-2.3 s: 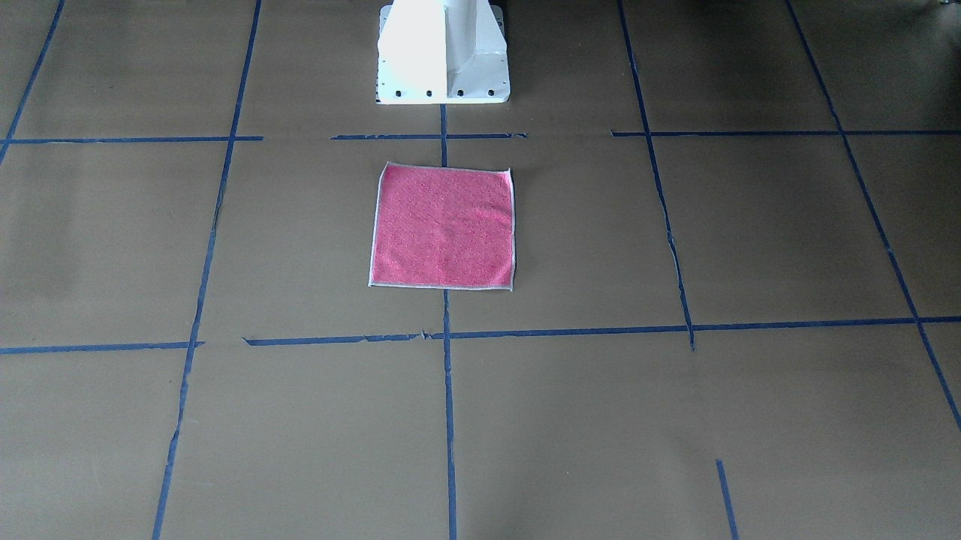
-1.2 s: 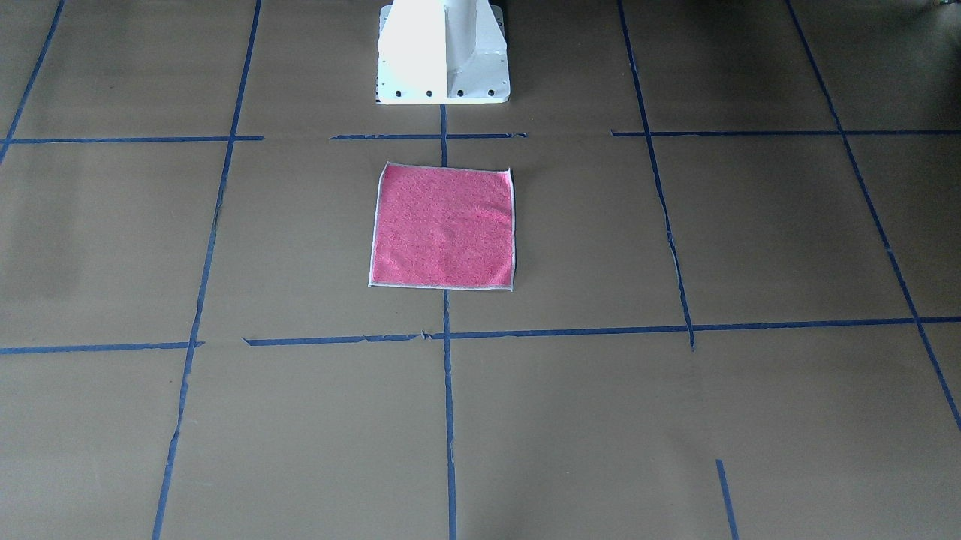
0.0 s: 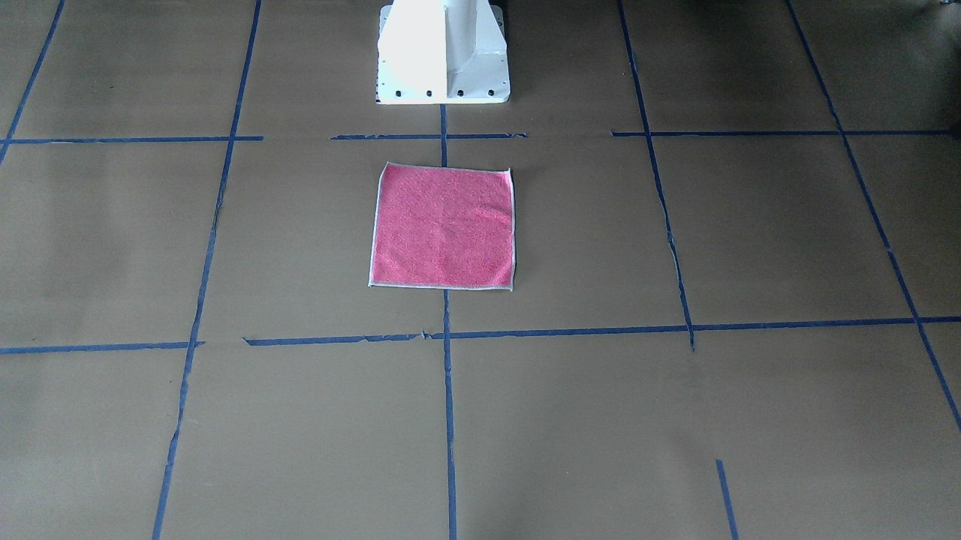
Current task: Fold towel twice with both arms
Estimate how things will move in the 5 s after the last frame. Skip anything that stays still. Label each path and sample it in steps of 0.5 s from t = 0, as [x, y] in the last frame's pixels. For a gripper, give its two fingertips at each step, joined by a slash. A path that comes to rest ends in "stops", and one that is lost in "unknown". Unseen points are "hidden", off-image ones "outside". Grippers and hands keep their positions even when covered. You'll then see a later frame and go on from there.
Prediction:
robot's left gripper: outside/[957, 136] [932, 170]/[888, 167] [821, 182]/[782, 187] [675, 185]/[634, 193] [580, 177]/[536, 189] [571, 175]/[526, 187] [569, 175]/[524, 186] [566, 174]/[521, 185] [544, 163]/[500, 175] [532, 163]/[495, 175] [523, 166]/[495, 175]
robot's right gripper: outside [103, 162]/[48, 172] [257, 161]/[210, 161] [382, 145]/[337, 135] [407, 154]/[369, 141] [405, 167]/[370, 153] [397, 168]/[379, 160] [392, 166]/[387, 164] stops

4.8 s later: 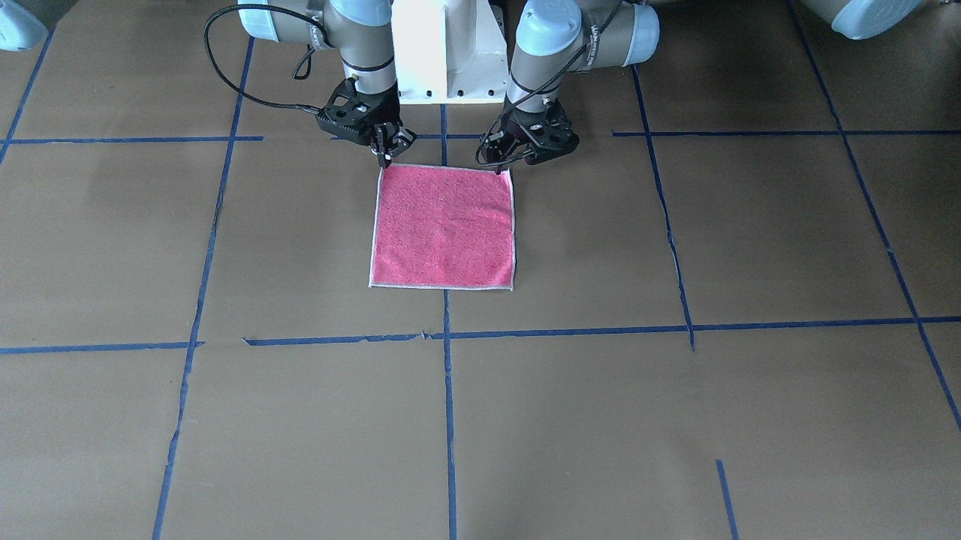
pink and grey towel: [443, 226] [443, 226] [443, 226] [442, 225] [440, 221] [437, 218] [438, 230] [438, 243] stops
robot's left gripper: [525, 166]/[496, 175] [520, 168]/[496, 176] [512, 174]/[504, 176] [503, 171]/[502, 172] [485, 151]/[485, 151] [484, 160]/[484, 160] [492, 193]/[492, 193] [506, 225]/[505, 225] [507, 240]/[506, 240] [507, 248]/[507, 248] [512, 255]/[510, 256]
robot's right gripper: [387, 165]/[387, 165] [388, 165]/[387, 165] [388, 165]/[387, 164] [387, 163]/[387, 163] [381, 148]/[381, 148] [371, 168]/[370, 168] [380, 206]/[380, 206] [382, 238]/[382, 238] [382, 257]/[382, 257] stops

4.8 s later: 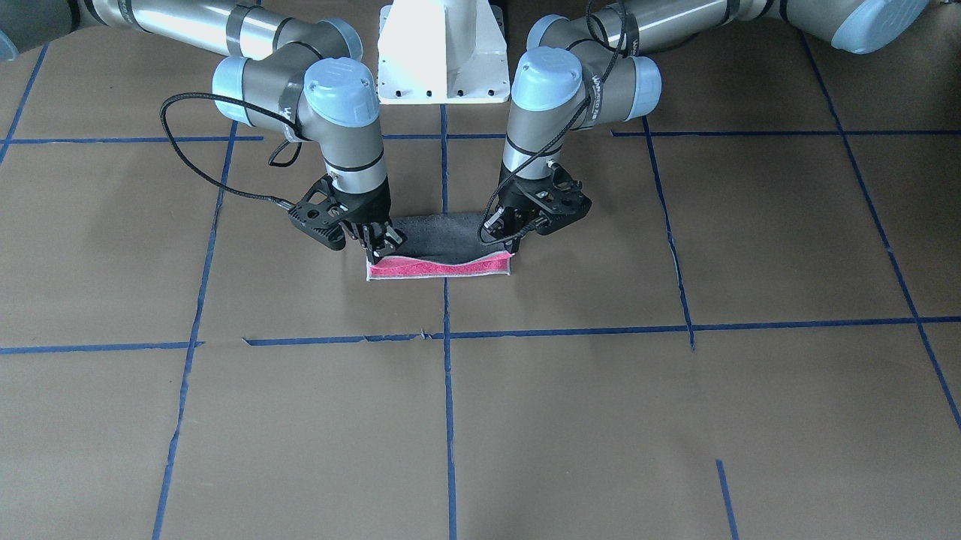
robot's left gripper: [510, 253]/[509, 254] [516, 255]/[502, 262] [519, 252]/[485, 265] [521, 251]/[487, 263] [528, 252]/[494, 265] [524, 238]/[492, 252] [518, 217]/[489, 233] [515, 211]/[488, 228] [508, 218]/[495, 226] [502, 222]/[501, 222] [477, 225]/[477, 225]
robot's right gripper: [377, 260]/[377, 260] [379, 263]/[373, 260] [392, 261]/[365, 245] [395, 218]/[368, 204] [390, 220]/[365, 204] [378, 233]/[350, 215] [369, 240]/[331, 212] [367, 240]/[330, 212] [367, 240]/[330, 212] [358, 241]/[321, 213] [299, 243]/[262, 214]

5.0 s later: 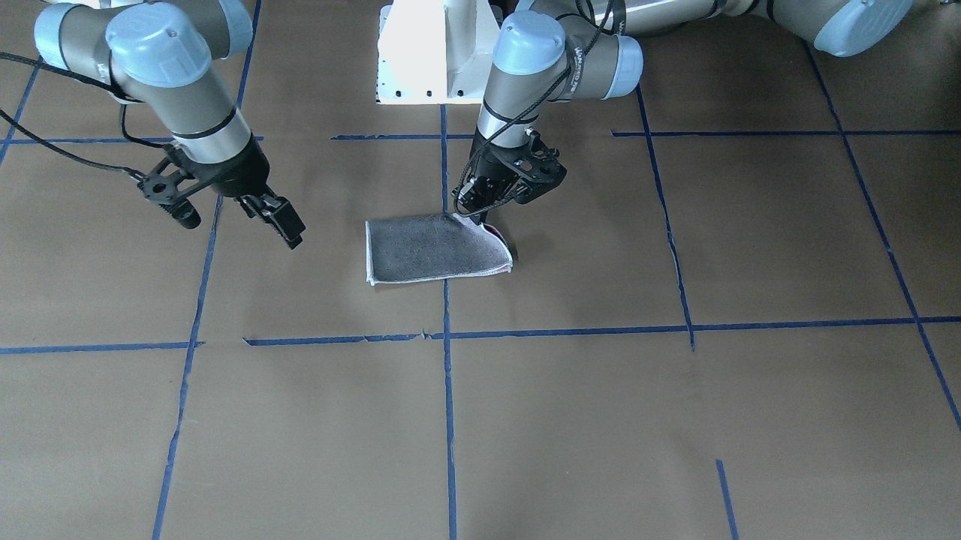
pink and grey towel: [437, 247] [422, 247] [406, 247] [399, 248] stops
robot's left gripper: [477, 225]/[477, 225] [419, 233]/[418, 233] [375, 230]/[374, 231] [369, 231]/[354, 235] [388, 205]/[337, 212] [478, 188]/[424, 190] [622, 178]/[564, 172] [785, 182]/[722, 168] [959, 169]/[896, 149] outside outside
robot's right gripper: [299, 243]/[262, 214] [253, 244]/[214, 216] [246, 243]/[207, 215] [240, 241]/[201, 213] [226, 237]/[187, 208] [155, 235]/[110, 211] [57, 222]/[1, 210] outside outside outside outside

